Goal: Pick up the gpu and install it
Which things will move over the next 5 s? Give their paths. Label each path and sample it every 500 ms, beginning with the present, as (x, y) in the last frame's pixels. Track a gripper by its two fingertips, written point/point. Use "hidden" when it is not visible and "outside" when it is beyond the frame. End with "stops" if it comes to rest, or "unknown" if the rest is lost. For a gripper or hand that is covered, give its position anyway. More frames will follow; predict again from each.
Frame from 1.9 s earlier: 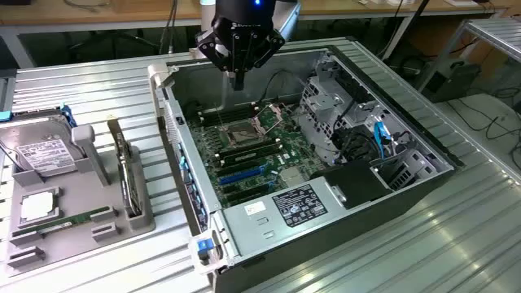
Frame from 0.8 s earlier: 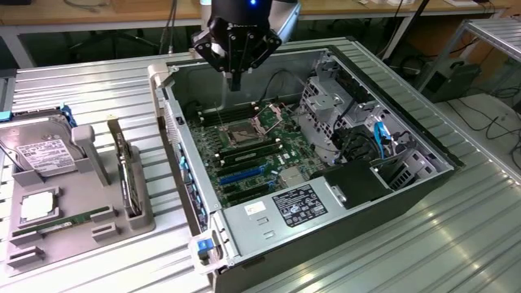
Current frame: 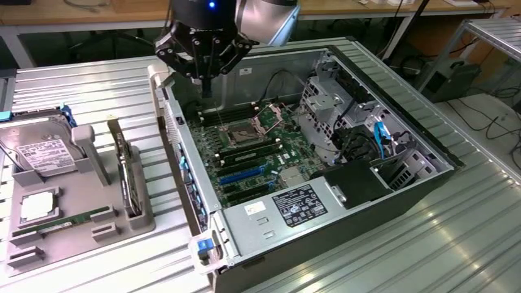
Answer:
gripper: (203, 95)/(203, 95) (178, 102)/(178, 102) (153, 116)/(153, 117) (138, 127)/(137, 127) (123, 136)/(122, 136) (115, 140)/(115, 140) (115, 140)/(114, 140) (115, 140)/(114, 140) (115, 140)/(114, 140) (124, 138)/(105, 142) (128, 142)/(103, 146)

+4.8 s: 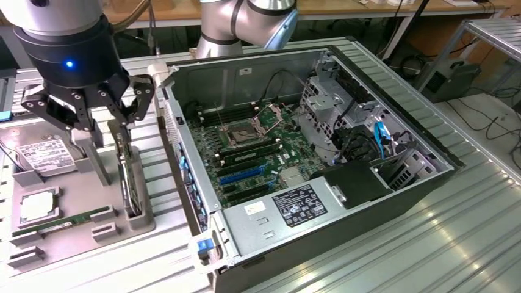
gripper: (127, 140)/(103, 144) (129, 147)/(105, 152) (130, 152)/(106, 156) (131, 157)/(108, 161) (133, 161)/(110, 165) (134, 165)/(112, 170) (134, 168)/(112, 172) (133, 170)/(113, 174) (134, 171)/(114, 176) stops

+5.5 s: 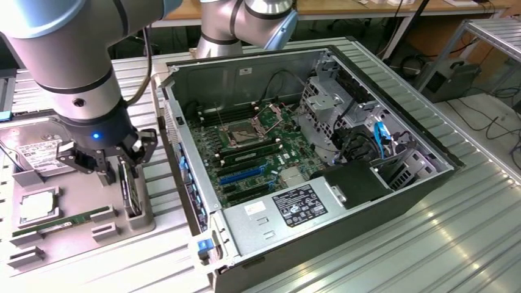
graphics card: (127, 173) (126, 173) (126, 173) (127, 173) (128, 173) (127, 170) (125, 166) (122, 160) (120, 152) (120, 142) (123, 131)
gripper: (135, 176)/(115, 180) (133, 176)/(118, 179) (131, 177)/(120, 179) (134, 177)/(124, 179) (133, 175)/(123, 177) (132, 172)/(122, 175) (130, 168)/(120, 170) (128, 161)/(117, 164) (125, 152)/(114, 154) (124, 139)/(112, 142) (126, 129)/(113, 132)

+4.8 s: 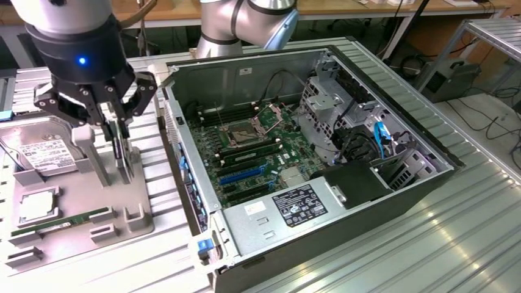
graphics card: (120, 136) (127, 125) (136, 112) (162, 100) (183, 95) (201, 94) (221, 96) (240, 99) (256, 102) (266, 106) (270, 108)
gripper: (125, 133)/(112, 136) (129, 124)/(116, 126) (141, 113)/(128, 115) (164, 95)/(151, 98) (190, 90)/(176, 92) (209, 88)/(196, 90) (228, 91)/(216, 93) (247, 94)/(237, 96) (262, 97)/(252, 99) (274, 99)/(265, 101) (277, 100)/(268, 102)

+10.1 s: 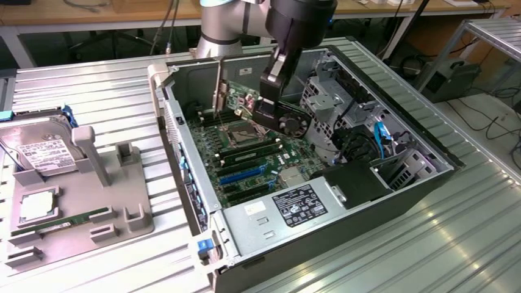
graphics card: (261, 106) (261, 108) (261, 110) (260, 112) (260, 114) (259, 117) (259, 120) (259, 123) (257, 127) (250, 133) (247, 137)
gripper: (271, 106)/(268, 112) (271, 106)/(269, 113) (270, 108)/(269, 114) (270, 109)/(270, 116) (269, 110)/(270, 117) (269, 112)/(271, 119) (269, 113)/(271, 120) (268, 117)/(272, 124) (264, 119)/(268, 126) (257, 125)/(261, 132) (253, 131)/(257, 138)

